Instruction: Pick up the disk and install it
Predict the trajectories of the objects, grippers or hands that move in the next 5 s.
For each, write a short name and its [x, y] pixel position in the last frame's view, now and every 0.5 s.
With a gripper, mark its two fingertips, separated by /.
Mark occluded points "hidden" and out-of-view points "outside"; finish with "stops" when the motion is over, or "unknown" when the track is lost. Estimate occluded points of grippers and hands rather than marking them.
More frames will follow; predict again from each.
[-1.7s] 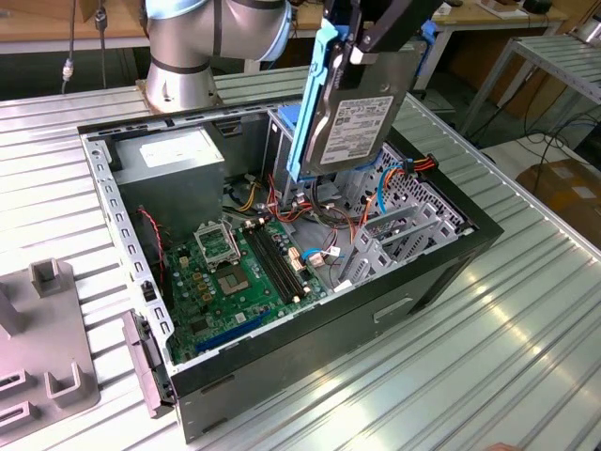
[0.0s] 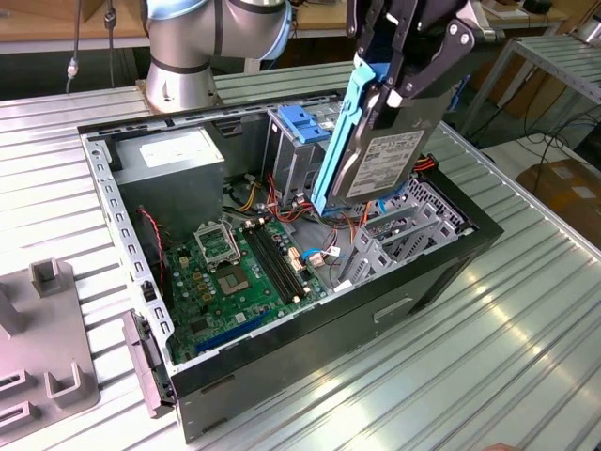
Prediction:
hard disk in blue caddy: [383, 133] [398, 133] [410, 137] [418, 145] [431, 145] [442, 149] [448, 157] [451, 162] [448, 165] [444, 168] [441, 170]
gripper: [364, 105]/[382, 125] [382, 104]/[400, 124] [394, 108]/[412, 127] [402, 115]/[421, 135] [420, 116]/[438, 135] [429, 119]/[448, 138] [432, 130]/[450, 149] [436, 136]/[453, 154] [429, 140]/[446, 158] [426, 142]/[443, 159] [424, 143]/[440, 161]

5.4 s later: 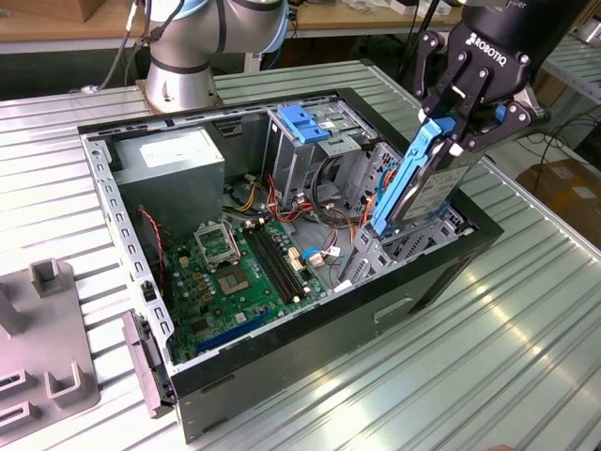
hard disk in blue caddy: [439, 172] [436, 174] [434, 175] [433, 172] [432, 169] [432, 170] [431, 171] [429, 173] [427, 177] [425, 181] [420, 189]
gripper: [422, 146]/[439, 163] [420, 150]/[436, 167] [420, 148]/[436, 166] [420, 145]/[437, 163] [418, 144]/[435, 161] [417, 145]/[434, 162] [415, 145]/[431, 162] [413, 148]/[430, 165] [412, 151]/[428, 167] [410, 154]/[426, 171] [408, 159]/[423, 175]

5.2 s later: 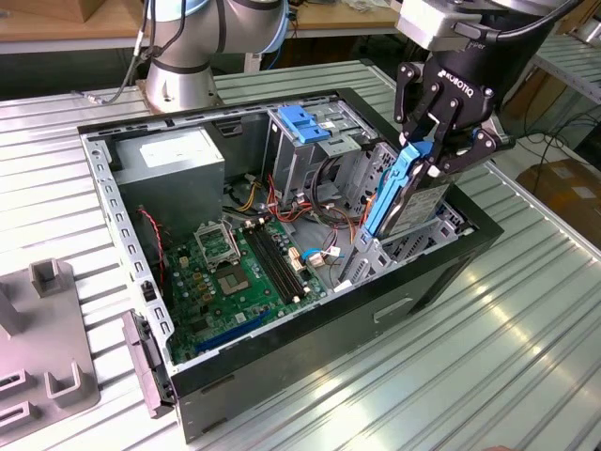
hard disk in blue caddy: [419, 193] [418, 193] [417, 195] [414, 200] [411, 205] [408, 209] [407, 210] [406, 213] [401, 222] [396, 231] [391, 240]
gripper: [404, 165]/[419, 182] [404, 166]/[419, 183] [402, 170]/[417, 186] [399, 175]/[414, 192] [397, 181]/[411, 197] [394, 186]/[409, 202] [394, 188]/[407, 204] [393, 188]/[407, 205] [392, 185]/[409, 206] [395, 190]/[406, 203] [402, 196]/[402, 197]

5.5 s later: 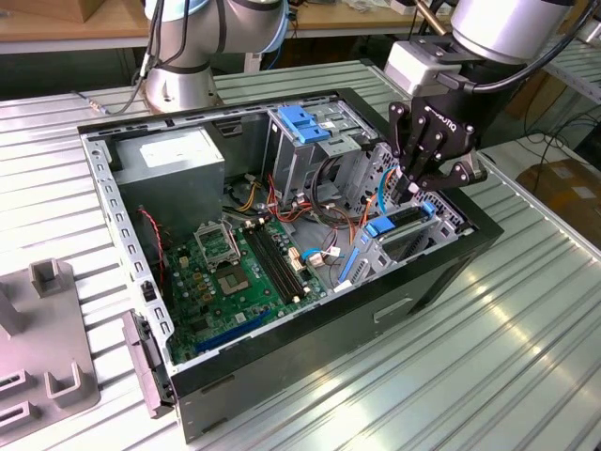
gripper: [403, 196]/[403, 196] [403, 196]/[403, 196] [411, 193]/[411, 193] [418, 191]/[419, 191] [427, 188]/[427, 188] [434, 186]/[434, 186] [444, 183]/[444, 183] [449, 181]/[450, 181] [450, 182]/[450, 182] [449, 181]/[449, 181] [446, 177]/[446, 177]

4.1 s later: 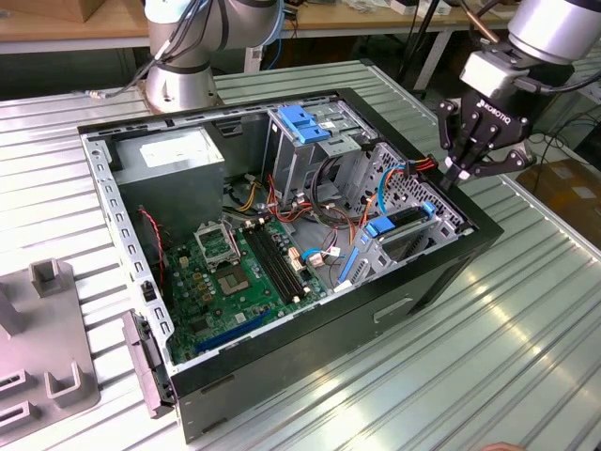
gripper: [450, 182]/[450, 182] [449, 180]/[449, 180] [445, 176]/[445, 176] [444, 174]/[444, 174] [444, 175]/[444, 175] [445, 175]/[445, 175] [449, 171]/[449, 171] [450, 169]/[450, 169] [451, 170]/[451, 170] stops

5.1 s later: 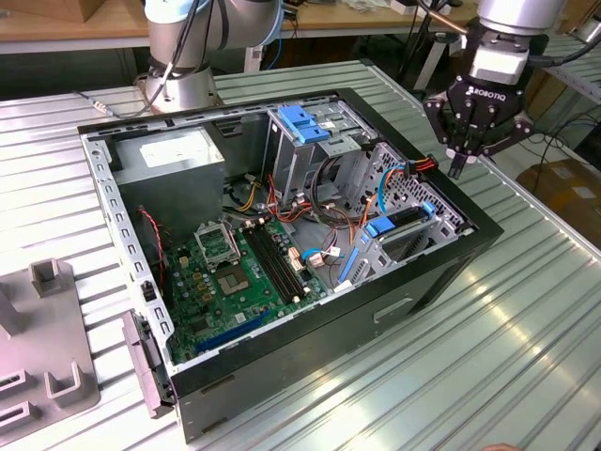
gripper: [455, 171]/[456, 171] [452, 165]/[452, 165] [451, 163]/[451, 163] [452, 161]/[452, 161] [454, 160]/[454, 160] [455, 160]/[455, 160] [455, 160]/[455, 160] [455, 160]/[455, 160] stops

